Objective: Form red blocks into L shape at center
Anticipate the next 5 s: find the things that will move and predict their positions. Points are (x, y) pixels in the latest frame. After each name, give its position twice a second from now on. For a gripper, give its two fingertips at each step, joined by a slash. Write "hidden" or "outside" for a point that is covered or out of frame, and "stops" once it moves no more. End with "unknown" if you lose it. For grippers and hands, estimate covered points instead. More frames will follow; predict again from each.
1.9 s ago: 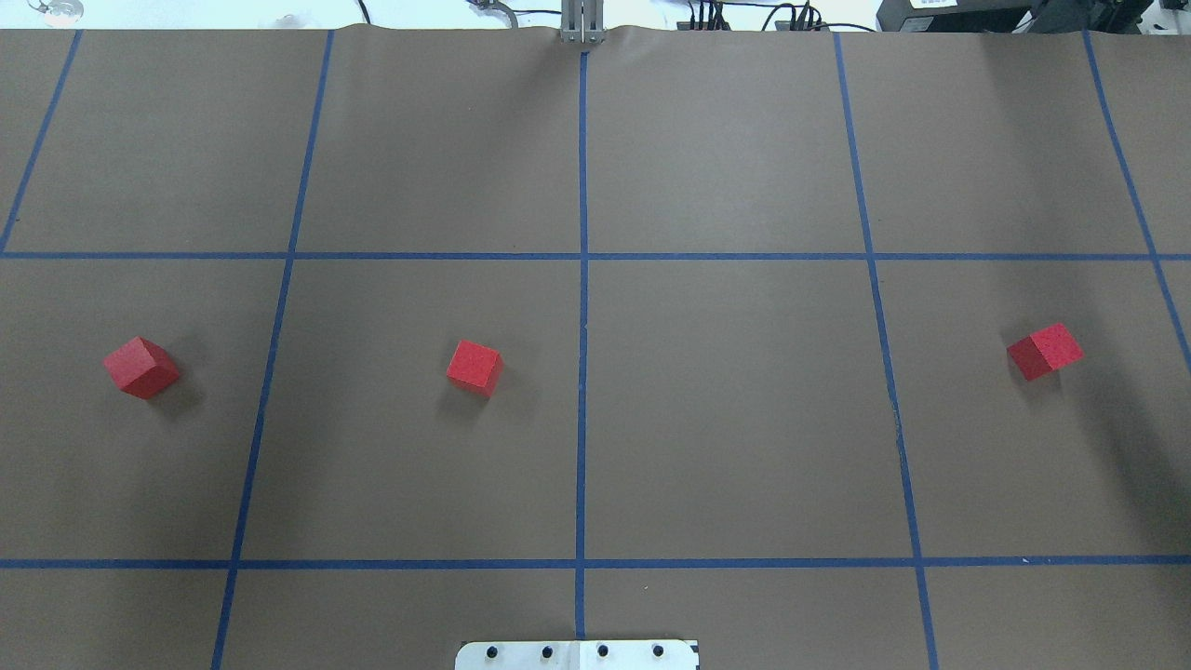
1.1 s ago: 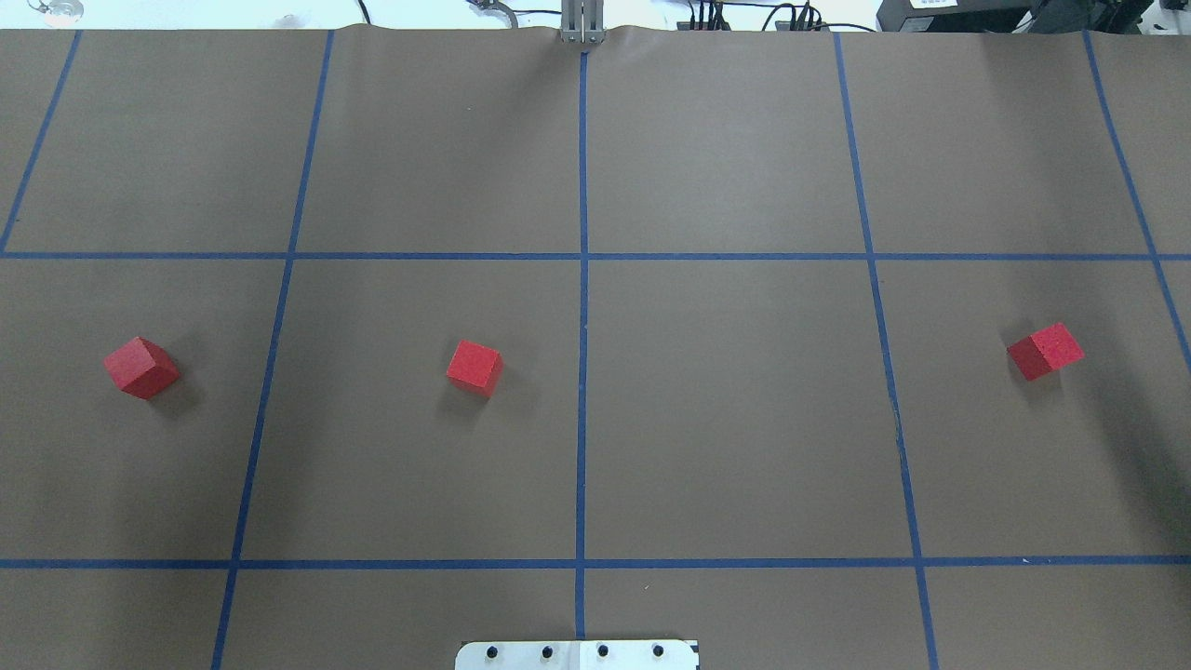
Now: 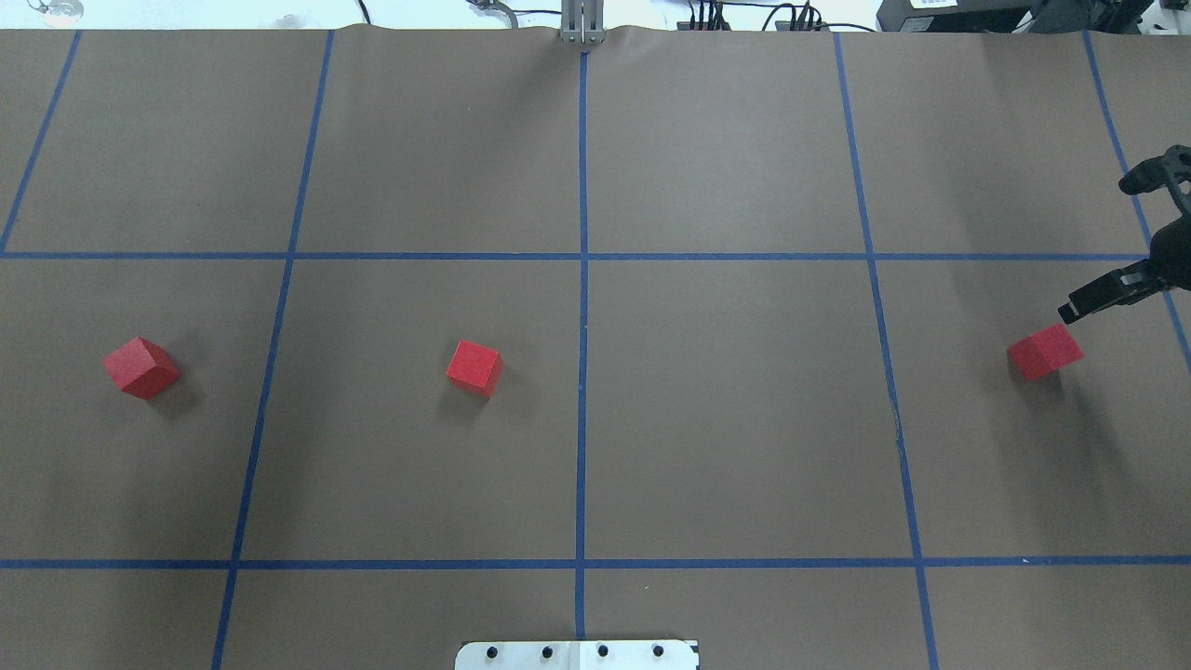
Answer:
red cube: (1044, 352) (1044, 352) (1044, 352) (1041, 350) (975, 329) (837, 310) (682, 317) (592, 324) (581, 331) stops
robot's right gripper: (1070, 316)/(1128, 298) (1035, 344)/(1094, 327) (1025, 356)/(1084, 338) (1028, 360)/(1074, 345) (984, 331)/(1019, 324) (796, 308)/(833, 311) (636, 317)/(675, 327) (572, 319)/(610, 330) (564, 332)/(603, 339) (566, 339)/(605, 343) (557, 339)/(615, 344)

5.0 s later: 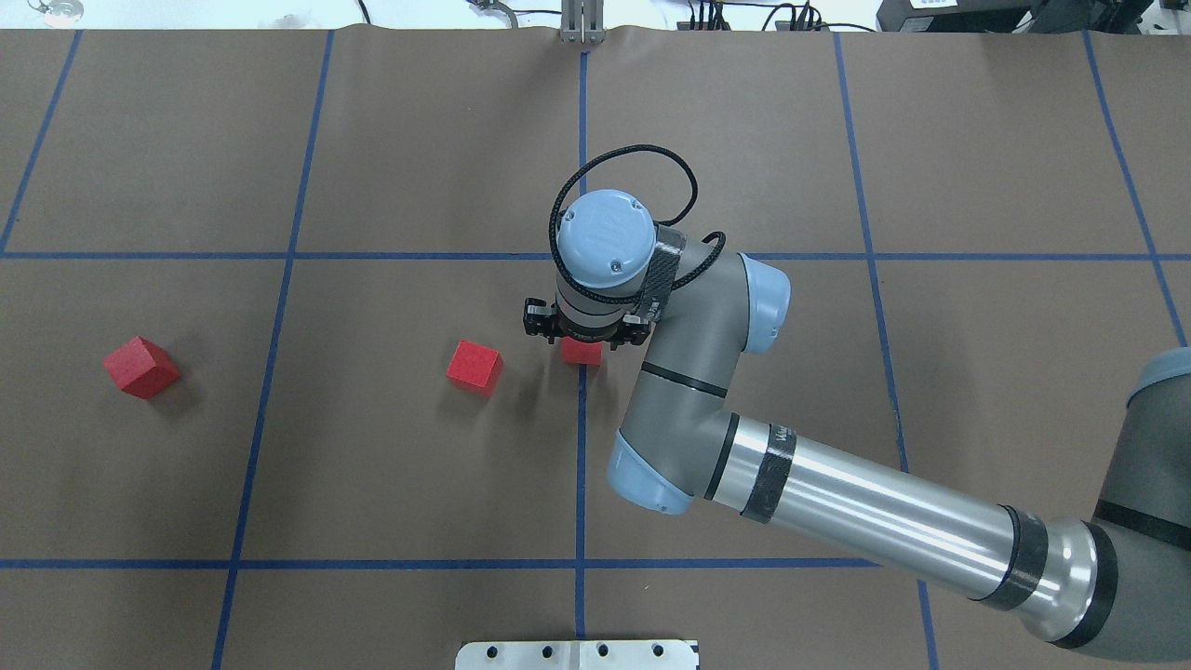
red cube: (474, 367) (474, 367) (474, 367) (474, 367) (474, 367) (474, 367) (474, 367) (478, 370) (480, 346) (493, 312) (548, 278)
robot's left gripper: outside outside (43, 246)/(109, 253) (279, 311)/(342, 330) (395, 362)/(459, 385) (436, 362)/(501, 381) (447, 357)/(512, 375) (457, 360)/(507, 375) (463, 349)/(501, 359) (477, 295)/(518, 303) (549, 263)/(590, 268)
robot's right gripper: (558, 339)/(614, 344) (552, 330)/(620, 333) (660, 277)/(732, 289) (835, 255)/(906, 262) (920, 259)/(990, 261) stops

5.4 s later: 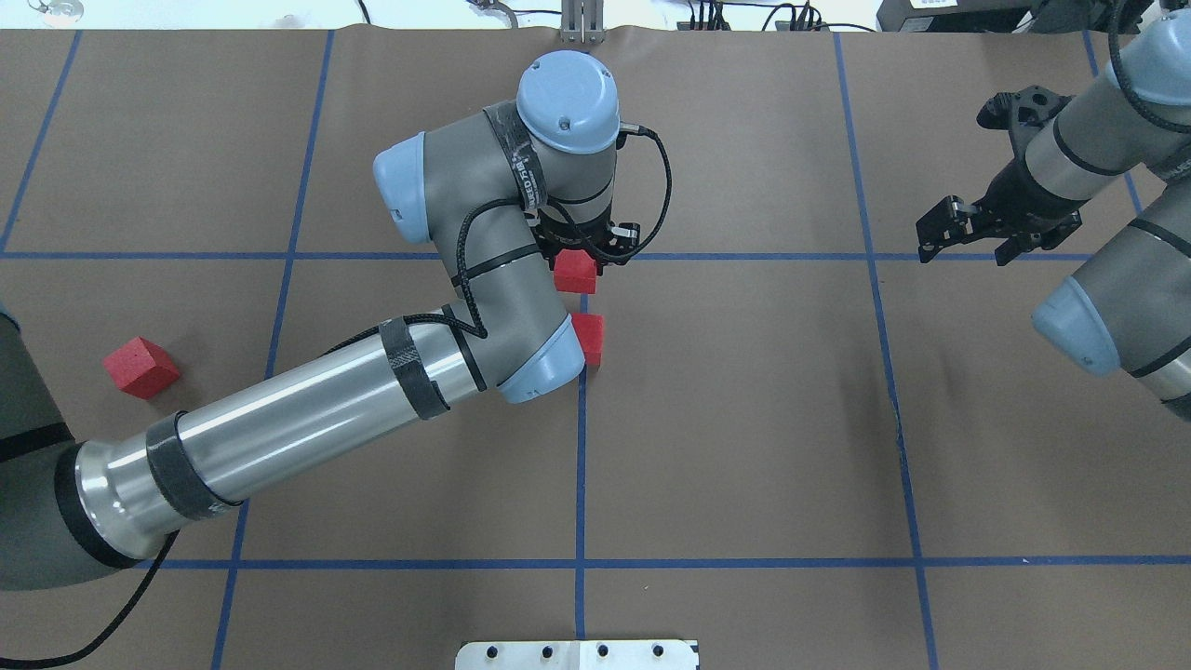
red cube: (575, 270) (579, 279) (583, 288) (586, 296) (586, 300) stops
robot's left gripper: (559, 269)/(599, 274) (566, 285)/(606, 289) (568, 290)/(607, 294) (570, 297)/(609, 302) (568, 299)/(607, 303) (568, 301)/(607, 305) (569, 304)/(608, 309) (568, 307)/(611, 312) (562, 286)/(628, 294) (470, 282)/(544, 291) (220, 270)/(286, 300)

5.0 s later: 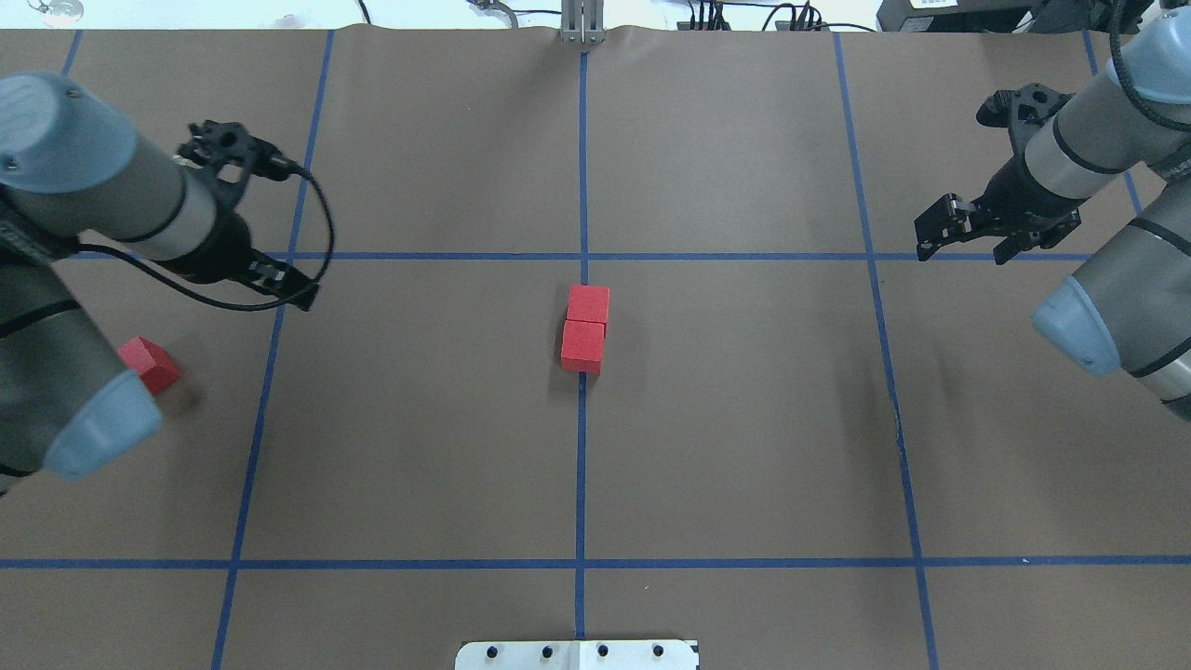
red cube: (141, 369) (141, 369) (141, 369) (141, 369) (141, 369) (141, 369) (152, 359) (177, 343) (376, 297) (460, 303) (490, 303)
robot's left gripper: (246, 273)/(314, 301) (82, 267)/(130, 311) (75, 281)/(119, 325) (112, 318)/(154, 361) (124, 332)/(164, 374) (133, 338)/(169, 378) (150, 342)/(173, 366) (208, 300)/(248, 302) (355, 296)/(392, 275) (444, 317)/(461, 284) (492, 328)/(497, 291)

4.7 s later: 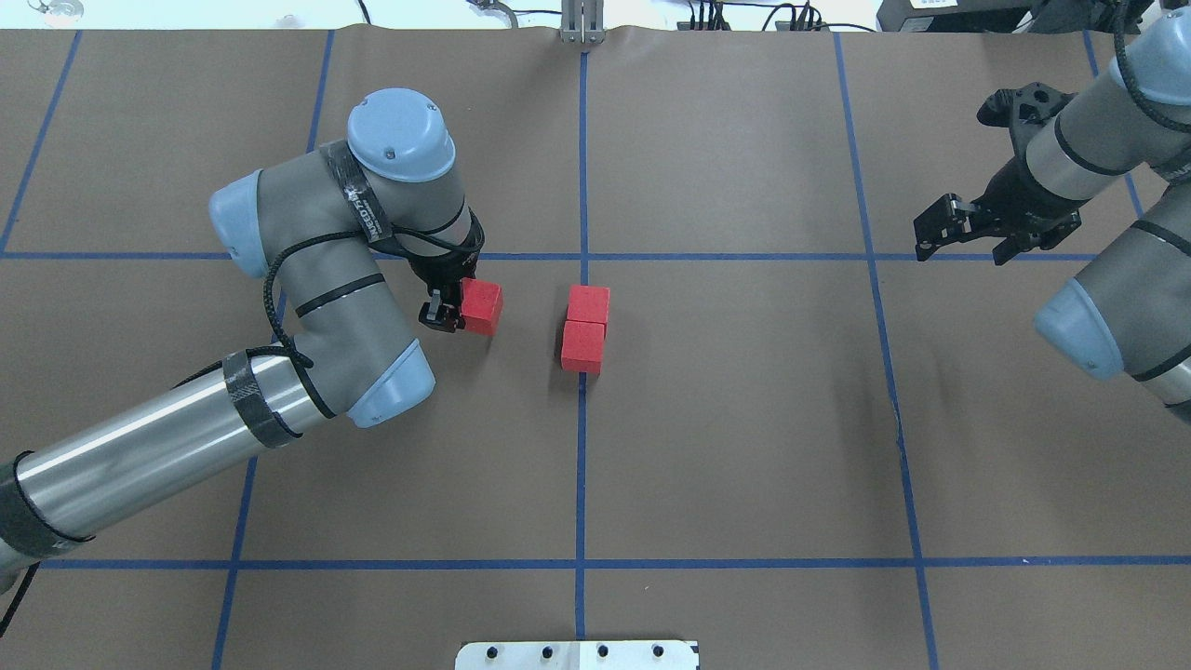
red cube: (476, 307) (497, 300) (518, 293) (535, 290) (541, 299) (546, 306) stops
robot's left gripper: (460, 323)/(471, 288) (509, 328)/(512, 292) (523, 318)/(523, 282) (520, 310)/(522, 275) (525, 319)/(529, 284) (530, 323)/(535, 288) stops

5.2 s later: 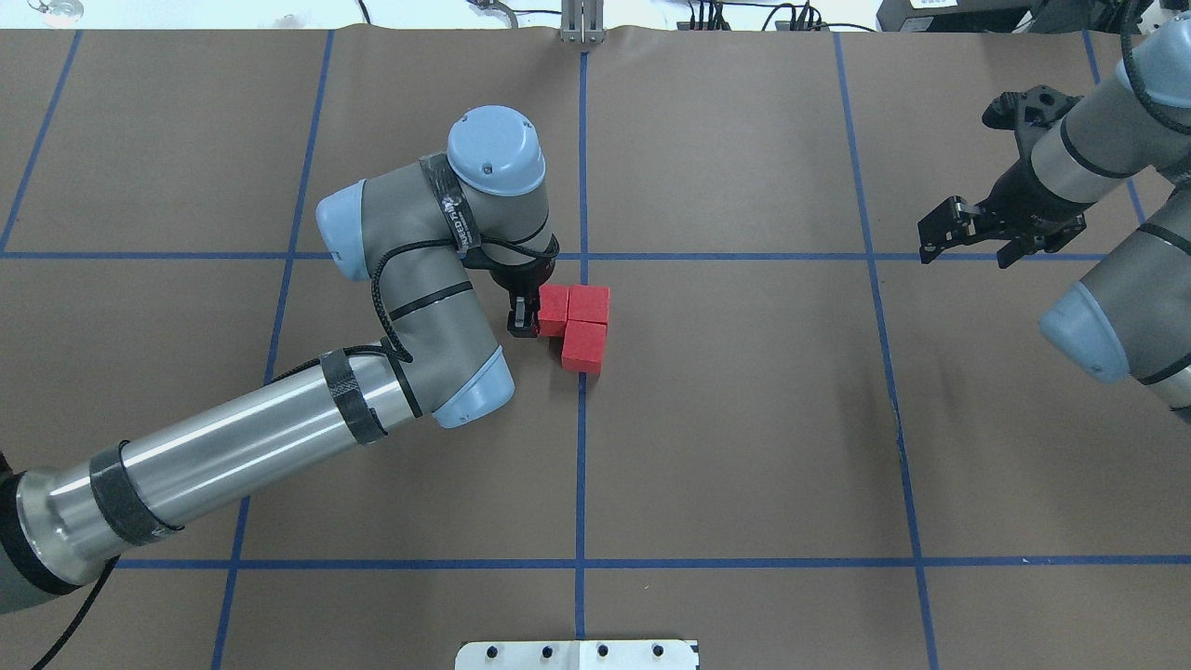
robot's left gripper: (532, 329)/(536, 294) (536, 327)/(539, 293) (536, 327)/(540, 292) (536, 329)/(539, 293) (534, 337)/(540, 278) (537, 329)/(544, 267) (448, 355)/(473, 291) (219, 391)/(284, 337) outside/(80, 311) outside outside
robot's right gripper: (926, 259)/(997, 262) (926, 259)/(997, 262) (925, 259)/(997, 262) (925, 259)/(997, 262) (925, 260)/(997, 263) (925, 260)/(997, 263) (927, 260)/(999, 263) (956, 254)/(1029, 259) (1054, 238)/(1129, 241) (1179, 251)/outside outside

